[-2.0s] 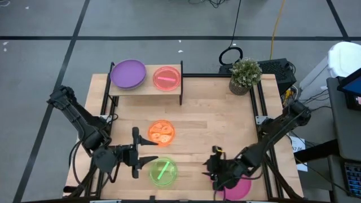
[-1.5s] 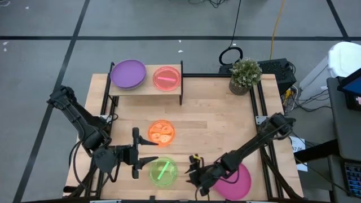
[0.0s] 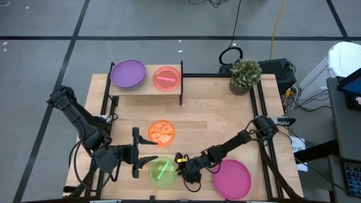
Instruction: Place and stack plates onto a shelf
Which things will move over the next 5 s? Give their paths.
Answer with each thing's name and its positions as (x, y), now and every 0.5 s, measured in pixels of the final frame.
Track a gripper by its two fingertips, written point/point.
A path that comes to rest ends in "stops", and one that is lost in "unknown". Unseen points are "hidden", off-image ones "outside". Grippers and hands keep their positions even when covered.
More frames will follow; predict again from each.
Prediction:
green translucent plate: (164, 172) (168, 162) (169, 154) (174, 132) (171, 104) (164, 88) (161, 78) (164, 76) (165, 77) stops
robot's right gripper: (178, 171)/(176, 169) (176, 170)/(176, 170) (177, 165)/(177, 165) (181, 145)/(181, 145) (176, 116)/(176, 116) (170, 100)/(170, 100) (166, 91)/(166, 91) (166, 86)/(166, 86) stops

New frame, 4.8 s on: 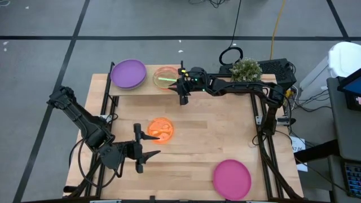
pink plate: (232, 179) (232, 179) (232, 179) (232, 179) (232, 179) (232, 179) (232, 179) (232, 179) (232, 179) (232, 179) (225, 167)
robot's left gripper: (160, 139)/(160, 151) (160, 139)/(160, 151) (160, 142)/(160, 155) (160, 147)/(159, 159) (160, 146)/(159, 158) (160, 146)/(159, 158) (160, 146)/(159, 158) (160, 146)/(159, 158) (160, 146)/(159, 158) (162, 142)/(162, 154) (162, 142)/(162, 154)
robot's right gripper: (168, 87)/(168, 86) (167, 88)/(167, 85) (180, 115)/(180, 112) (196, 151)/(195, 148) (206, 161)/(205, 158) (215, 163)/(215, 160) (223, 174)/(223, 171) (237, 193)/(236, 190) (239, 199)/(239, 196) outside/(240, 199) (241, 189)/(241, 189)

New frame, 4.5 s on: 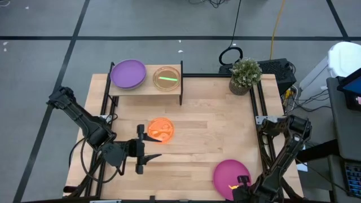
pink plate: (232, 179) (225, 167) (218, 154) (210, 143) (198, 135) (191, 132) (184, 131) (180, 130) (180, 129) (181, 128) (180, 121)
robot's left gripper: (162, 142)/(162, 154) (162, 142)/(162, 154) (162, 142)/(162, 154) (162, 142)/(161, 154) (162, 142)/(161, 154) (164, 138)/(162, 149) (169, 136)/(164, 145) (167, 134)/(165, 137) (170, 139)/(170, 140) (170, 139)/(170, 139) (172, 138)/(172, 139)
robot's right gripper: outside/(240, 199) (241, 189)/(241, 189) (227, 166)/(227, 166) (216, 160)/(216, 160) (206, 151)/(206, 151) (197, 149)/(197, 149) (195, 145)/(195, 145) (194, 141)/(194, 141) (194, 140)/(194, 139) (191, 138)/(189, 133) (188, 142)/(184, 132)

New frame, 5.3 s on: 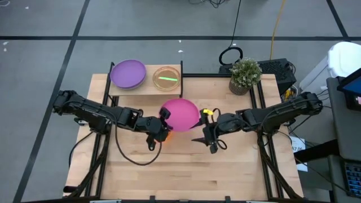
pink plate: (180, 115) (175, 111) (159, 93) (143, 76) (128, 69) (126, 70) (128, 72) (129, 73) (129, 75) stops
robot's left gripper: (172, 129)/(172, 129) (167, 125)/(167, 126) (155, 108)/(155, 110) (144, 90)/(144, 91) (134, 79)/(135, 80) (135, 82)/(135, 83) (134, 80)/(135, 82) (134, 77)/(138, 84) (133, 75)/(139, 85) (132, 76)/(139, 87) (142, 88)/(147, 99)
robot's right gripper: (191, 139)/(188, 129) (197, 143)/(194, 133) (198, 141)/(196, 132) (198, 140)/(197, 130) (198, 138)/(197, 129) (198, 138)/(197, 129) (198, 138)/(196, 129) (198, 138)/(196, 129) (198, 138)/(196, 129) (197, 138)/(196, 129) (188, 138)/(188, 129)

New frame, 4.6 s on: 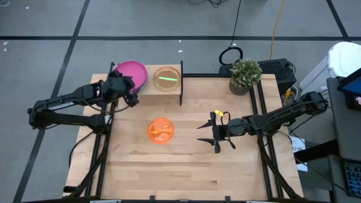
orange translucent plate: (161, 131) (161, 131) (161, 131) (161, 131) (161, 130) (161, 130) (163, 130) (163, 130) (165, 129) (166, 128) (169, 118)
robot's left gripper: (133, 77)/(140, 88) (144, 90)/(149, 102) (146, 98)/(150, 111) stops
robot's right gripper: (197, 138)/(196, 128) (185, 139)/(184, 131) (174, 142)/(171, 134) (173, 138)/(170, 133) (171, 138)/(170, 136) (171, 138)/(171, 138) (172, 140)/(171, 139) (172, 140)/(171, 138) (172, 139)/(172, 139) (172, 137)/(172, 137) (178, 133)/(178, 133)

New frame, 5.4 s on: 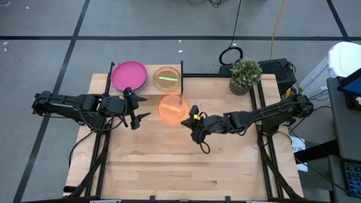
orange translucent plate: (173, 109) (174, 82) (170, 80) (166, 77) stops
robot's left gripper: (147, 100)/(151, 113) (148, 100)/(151, 113) (148, 99)/(152, 112) (151, 101)/(153, 114) (153, 101)/(155, 114) (152, 101)/(156, 114) (154, 103)/(157, 116) (157, 115)/(158, 119) (160, 118)/(160, 121) (155, 117)/(155, 119) (151, 117)/(151, 120)
robot's right gripper: (181, 123)/(181, 123) (178, 97)/(178, 97) (173, 85)/(173, 85) (168, 87)/(168, 87) (169, 86)/(169, 84) (170, 88)/(170, 84) (180, 101)/(180, 99) (202, 112)/(202, 112) (212, 117)/(212, 117) (214, 118)/(214, 118) (215, 117)/(215, 117)

